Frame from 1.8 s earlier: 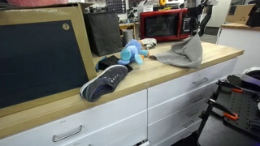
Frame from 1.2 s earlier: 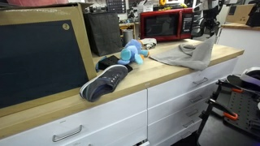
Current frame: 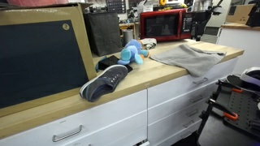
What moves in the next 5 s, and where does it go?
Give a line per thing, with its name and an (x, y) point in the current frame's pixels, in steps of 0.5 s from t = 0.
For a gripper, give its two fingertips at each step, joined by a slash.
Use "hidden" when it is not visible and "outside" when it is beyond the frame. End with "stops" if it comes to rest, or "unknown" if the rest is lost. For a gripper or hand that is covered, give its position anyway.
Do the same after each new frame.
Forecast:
gripper: (196, 38)/(198, 41) (194, 41)/(193, 46) (197, 42)/(194, 48) (199, 46)/(194, 51) (203, 41)/(198, 47) (206, 38)/(201, 45) (201, 41)/(195, 46) (205, 44)/(200, 49) (204, 46)/(199, 50) (201, 49)/(198, 52) (198, 50)/(198, 50)

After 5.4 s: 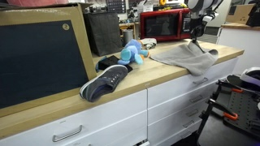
gripper: (195, 42)/(194, 42) (196, 38)/(196, 38) (197, 36)/(195, 38) (191, 38)/(189, 41) (188, 44)/(188, 46) (185, 53)/(185, 54) (188, 60)/(188, 60) (185, 62)/(185, 62) (173, 66)/(173, 66) (164, 52)/(163, 53) (162, 49)/(157, 51)

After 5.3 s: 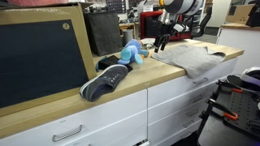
grey towel: (190, 59) (190, 59) (190, 59) (189, 60) (185, 60) (181, 61) stops
gripper: (162, 50)/(156, 52) (162, 50)/(160, 52) (164, 57)/(164, 57) (162, 57)/(162, 57) (155, 59)/(155, 59) (150, 58)/(149, 59) (162, 50)/(159, 53) (180, 45)/(175, 49) (195, 49)/(192, 52) (202, 48)/(202, 53) (205, 50)/(206, 54)

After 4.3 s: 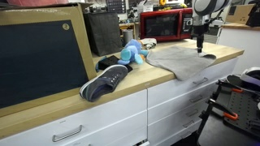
grey towel: (181, 61) (181, 61) (181, 61) (180, 61) (180, 61) (178, 61) (176, 60) (173, 59) (174, 60) (175, 60) (176, 60)
gripper: (201, 48)/(200, 52) (204, 50)/(205, 54) (206, 51)/(208, 54) (208, 53)/(208, 53) (203, 50)/(203, 50) (192, 45)/(192, 45) (179, 41)/(179, 41) (172, 37)/(172, 37) (181, 45)/(182, 45) (193, 46)/(193, 46) (193, 46)/(193, 46)

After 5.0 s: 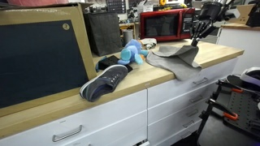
grey towel: (176, 60) (175, 61) (173, 64) (173, 64) (173, 64) (173, 64) (173, 63) (173, 61) (173, 59) (175, 56) (177, 53)
gripper: (193, 46)/(193, 46) (187, 49)/(187, 49) (180, 52)/(189, 53) (171, 50)/(178, 55) (161, 54)/(161, 59) (159, 46)/(153, 50) (163, 51)/(156, 55) (164, 52)/(158, 54) (163, 51)/(162, 52) (171, 49)/(169, 49) (179, 45)/(176, 47)

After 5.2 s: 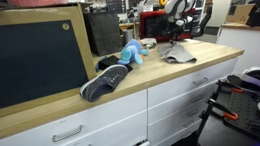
gripper: (177, 42)/(172, 44) (169, 38)/(163, 40) (171, 42)/(168, 44) (184, 45)/(181, 46) (189, 49)/(182, 50) (198, 53)/(187, 56) (200, 55)/(187, 57) (196, 57)/(183, 58) (196, 58)/(183, 59) (196, 56)/(183, 57) (202, 57)/(188, 58)

